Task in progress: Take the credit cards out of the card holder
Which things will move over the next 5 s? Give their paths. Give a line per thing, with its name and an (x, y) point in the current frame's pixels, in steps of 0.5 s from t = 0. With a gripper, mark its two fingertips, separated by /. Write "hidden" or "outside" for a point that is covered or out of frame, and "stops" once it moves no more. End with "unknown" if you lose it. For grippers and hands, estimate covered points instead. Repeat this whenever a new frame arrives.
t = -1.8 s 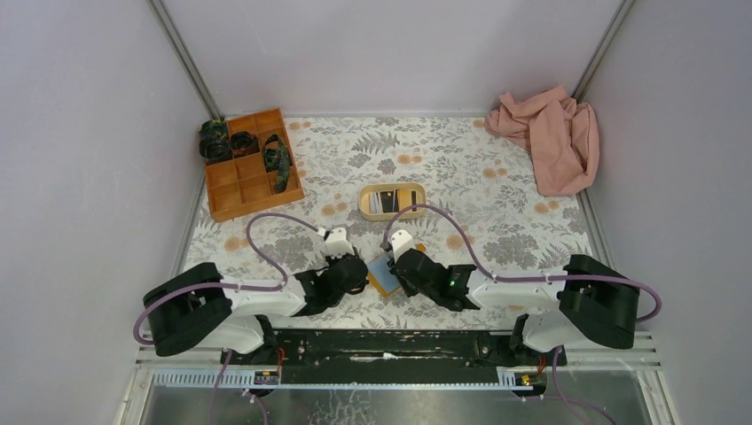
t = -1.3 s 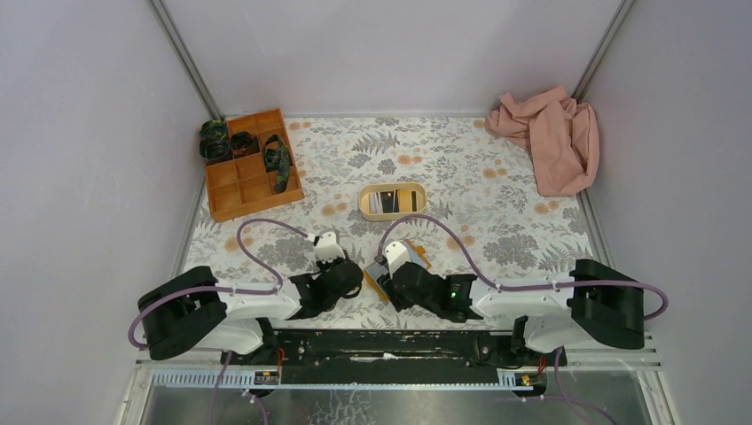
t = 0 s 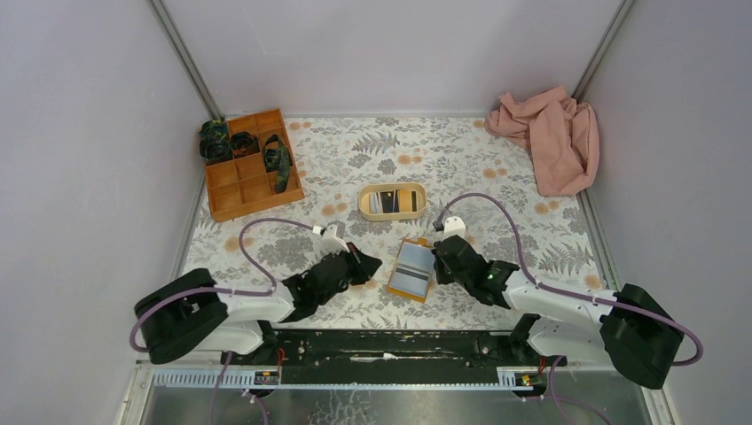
orange card holder with blue-grey sleeves: (412, 270) (406, 268) (398, 266) (401, 263) (395, 265) stops
robot's left gripper: (380, 261)/(380, 261) (371, 265)/(371, 265) (365, 266)/(365, 266) (395, 258)/(395, 258) (383, 263)/(383, 263) (385, 266)/(385, 266) (397, 278)/(397, 278) (391, 294)/(391, 294) (378, 284)/(378, 284) (384, 279)/(384, 279) (362, 260)/(362, 260)
robot's right gripper: (435, 264)/(436, 264) (426, 287)/(427, 287) (403, 281)/(404, 280) (413, 264)/(415, 262) (412, 267)/(414, 266) (407, 268)/(410, 266) (393, 262)/(399, 259) (389, 266)/(396, 262) (388, 267)/(395, 264) (386, 264)/(393, 261) (382, 263)/(391, 259)

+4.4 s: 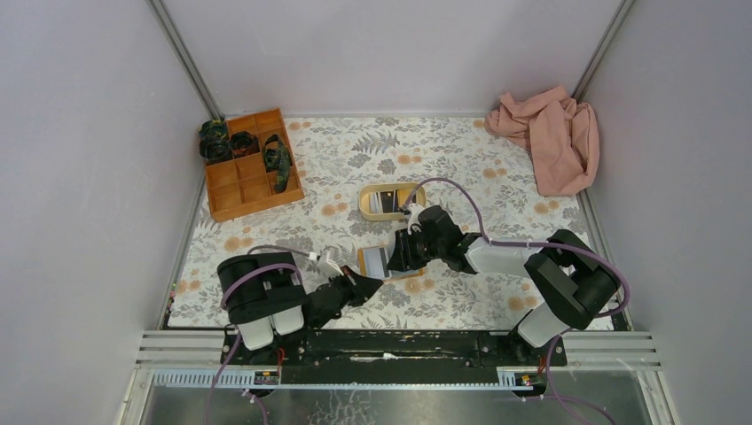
orange card holder with blue-grey sleeves: (390, 262) (390, 263) (394, 262) (395, 263) (398, 266) (398, 267) (399, 267) (404, 267) (407, 268) stops
robot's left gripper: (381, 282)/(381, 282) (367, 260)/(367, 260) (363, 259)/(363, 259) (364, 258)/(364, 258) (368, 258)/(368, 258) (368, 255)/(368, 255) (371, 263)/(371, 263) (377, 261)/(377, 261) (383, 270)/(383, 270) stops
robot's right gripper: (387, 266)/(395, 263) (382, 261)/(390, 257) (383, 263)/(391, 259) (382, 264)/(390, 261) (386, 258)/(386, 258) (392, 269)/(392, 269) (392, 269)/(392, 269) (394, 262)/(403, 259) (417, 270)/(427, 269) (428, 265)/(436, 264) (421, 270)/(429, 268)

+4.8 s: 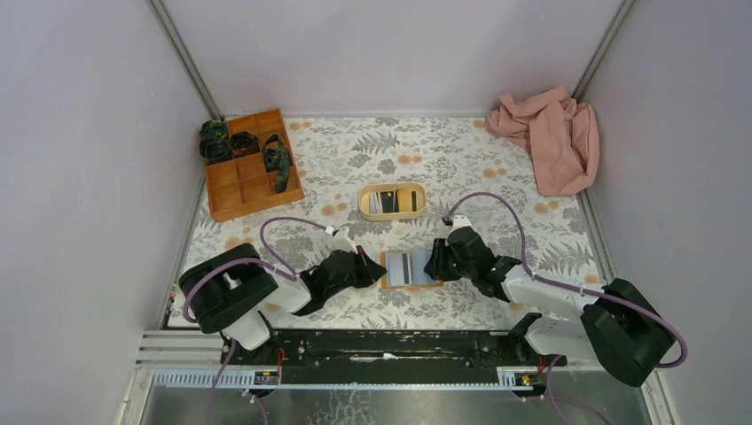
robot's left gripper: (385, 270)/(385, 270) (389, 268)/(389, 268) (390, 268)/(390, 268) (390, 268)/(390, 268) (390, 267)/(390, 267) (390, 265)/(390, 265) (393, 266)/(393, 266) (392, 266)/(392, 266) (385, 264)/(385, 264) (401, 268)/(401, 268) (402, 267)/(402, 267)
robot's right gripper: (425, 268)/(433, 267) (415, 268)/(422, 267) (418, 259)/(426, 257) (434, 269)/(441, 268) (427, 268)/(435, 267) (421, 264)/(429, 263) (405, 263)/(413, 262) (398, 265)/(406, 262) (399, 264)/(406, 262) (429, 257)/(437, 257) (437, 256)/(448, 256)

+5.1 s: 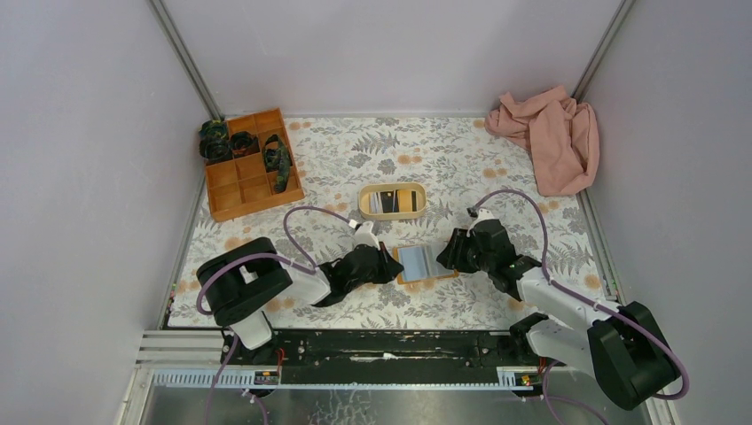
orange card holder with blue-grey sleeves: (424, 263) (424, 263) (424, 263) (425, 261) (430, 262) (431, 262) (431, 262) (430, 262) (428, 259) (430, 257) (438, 254)
robot's right gripper: (438, 257)/(449, 257) (439, 259)/(450, 260) (434, 260)/(446, 260) (434, 256)/(445, 257) (419, 270)/(430, 268) (419, 268)/(430, 266) (428, 259)/(436, 259) (429, 264)/(438, 264) (429, 265)/(430, 265) (434, 261)/(434, 261) (449, 254)/(449, 254)

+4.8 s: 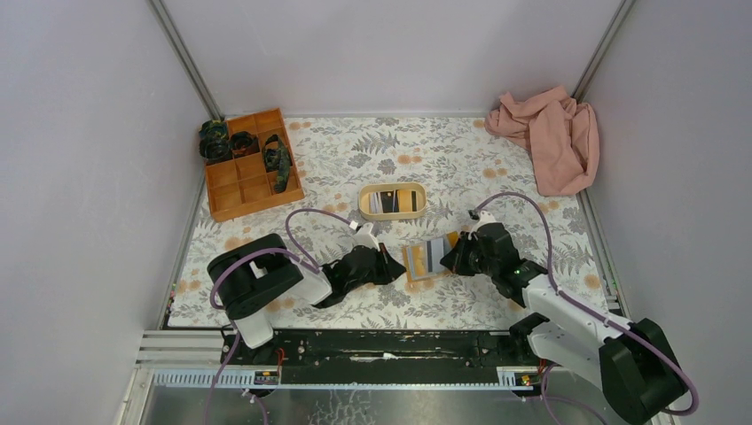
robot's left gripper: (404, 268)/(404, 268) (400, 271)/(401, 271) (408, 272)/(408, 272) (419, 268)/(419, 268) (426, 262)/(426, 262) (424, 263)/(424, 263) (423, 263)/(423, 263) (415, 268)/(415, 268) (410, 268)/(410, 268) stops
robot's right gripper: (443, 259)/(443, 259) (452, 254)/(452, 254) (441, 264)/(441, 264) (436, 264)/(436, 264) (438, 266)/(441, 267) (437, 261)/(439, 261) (431, 263)/(432, 263) (427, 261)/(427, 261) (428, 266)/(434, 267) (425, 266)/(431, 267) (420, 266)/(425, 267)

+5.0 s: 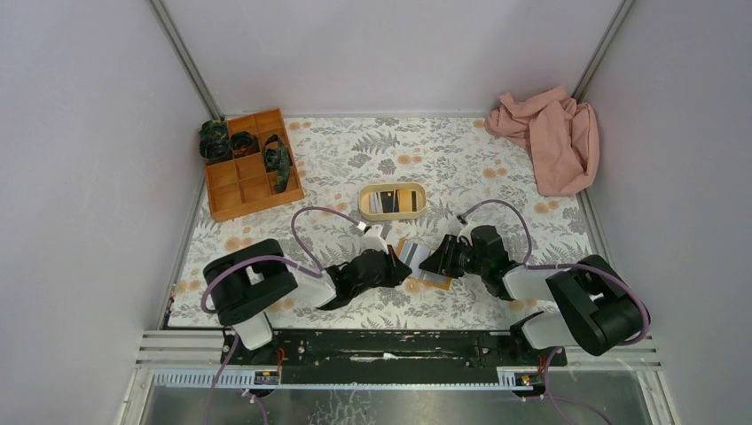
robot's left gripper: (410, 271)/(410, 271) (409, 273)/(409, 273) (395, 253)/(395, 253) (395, 256)/(395, 256) (397, 264)/(397, 264) stops

